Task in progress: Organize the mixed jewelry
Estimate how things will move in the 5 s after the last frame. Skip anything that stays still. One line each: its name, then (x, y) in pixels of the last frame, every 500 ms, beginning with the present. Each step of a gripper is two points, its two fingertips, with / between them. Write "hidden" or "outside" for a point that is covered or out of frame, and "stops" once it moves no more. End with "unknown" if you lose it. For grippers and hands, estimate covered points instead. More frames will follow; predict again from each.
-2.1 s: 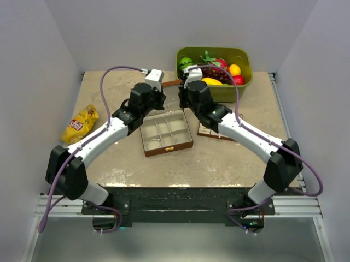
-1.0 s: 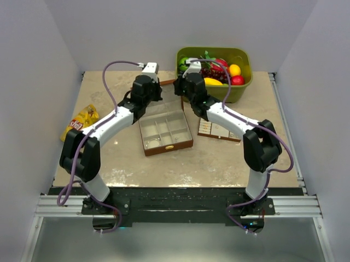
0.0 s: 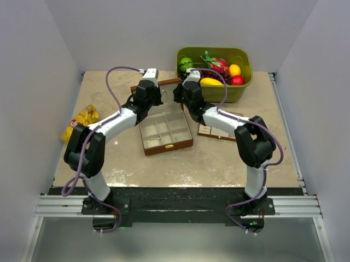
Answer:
brown jewelry box: (162, 116) (163, 118) (163, 118) (163, 121) (165, 134) stops
thin silver necklace: (167, 97) (167, 102) (167, 104) (167, 106) (166, 119) (169, 122) (168, 118) hidden hidden (167, 115) (167, 114)
robot's left gripper: (160, 95)/(160, 95) (159, 106)/(169, 107) (148, 100)/(165, 102) (137, 109)/(155, 112) (130, 110)/(149, 113) (124, 112)/(144, 114) (119, 113)/(140, 114) (119, 113)/(139, 115) (119, 114)/(140, 115) (122, 114)/(143, 116) (127, 114)/(147, 119)
robot's right gripper: (175, 90)/(175, 90) (179, 101)/(182, 101) (182, 114)/(186, 115) (186, 126)/(187, 126) (189, 139)/(189, 138) (189, 133)/(196, 132) (161, 129)/(167, 132) (158, 123)/(163, 127) (159, 123)/(163, 127) stops

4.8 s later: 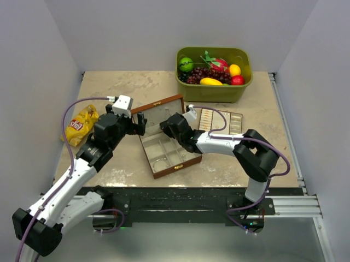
robot's left gripper: (126, 114)/(146, 119) (128, 114)/(147, 120) (129, 114)/(149, 120) (131, 115)/(150, 121) (144, 119)/(159, 131) (149, 122)/(161, 137) (153, 124)/(162, 141) (157, 127)/(164, 144) (158, 129)/(164, 145) (157, 130)/(163, 143) (156, 131)/(162, 142)

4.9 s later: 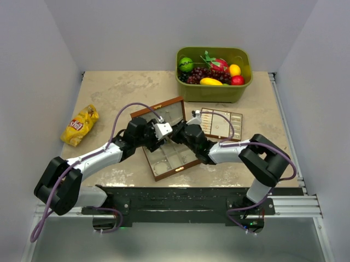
robot's left gripper: (156, 131)/(162, 142) (157, 133)/(160, 139) (158, 135)/(158, 135) (158, 135)/(158, 135) (158, 135)/(158, 135) (159, 138)/(159, 138) stops
robot's right gripper: (164, 129)/(165, 129) (171, 120)/(173, 121) (176, 124)/(181, 126) (169, 129)/(177, 129) (167, 129)/(176, 128) (170, 129)/(172, 128) (167, 126)/(168, 126) (162, 120)/(163, 120) (162, 117)/(163, 117) (166, 127)/(166, 127) (166, 127)/(172, 126)

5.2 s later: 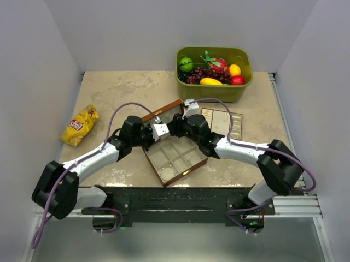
robot's right gripper: (167, 125)/(174, 123) (169, 132)/(176, 130) (167, 137)/(173, 135) (167, 136)/(169, 135) (167, 131)/(167, 131) (165, 127)/(165, 127) (163, 122)/(164, 122) (164, 126)/(167, 125) (168, 129)/(175, 127) (176, 126)/(185, 124) (185, 127)/(195, 126)

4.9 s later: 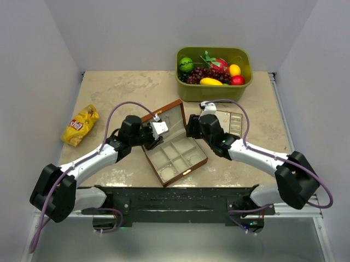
brown jewelry box: (169, 142) (169, 142) (169, 142) (169, 142) (169, 142) (169, 142) (168, 141) (167, 138) (167, 130) (167, 127) (167, 127)
thin silver necklace: (168, 122) (168, 122) (168, 122) (168, 122) (168, 122) (168, 122) (168, 120) (170, 117) (172, 109) (172, 106) (172, 106)
robot's left gripper: (161, 135)/(163, 141) (162, 130)/(166, 139) (153, 113)/(165, 130) (119, 100)/(142, 109) (108, 111)/(130, 114) (110, 127)/(131, 129) (101, 130)/(123, 129) (100, 131)/(121, 128) (101, 131)/(122, 129) stops
robot's right gripper: (186, 127)/(196, 127) (183, 127)/(193, 126) (187, 134)/(197, 133) (192, 136)/(202, 135) (193, 137)/(203, 136) (189, 142)/(197, 141) (193, 143)/(195, 143) (192, 142)/(194, 142) (193, 137)/(195, 137) (189, 131)/(196, 132) (191, 123)/(204, 125)

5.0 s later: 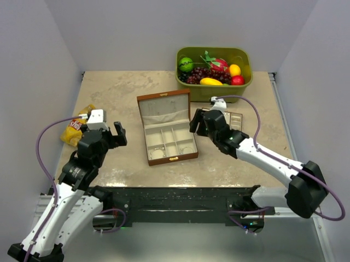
robot's left gripper: (103, 131)/(124, 129) (108, 130)/(129, 130) (111, 131)/(132, 132) stops
robot's right gripper: (191, 123)/(204, 125) (198, 126)/(214, 129) (203, 131)/(220, 132) (207, 134)/(226, 135) (230, 125)/(246, 129) (243, 121)/(254, 127) (240, 131)/(247, 134) (240, 133)/(245, 135) (240, 133)/(244, 135) (240, 133)/(243, 135) (240, 133)/(241, 134)

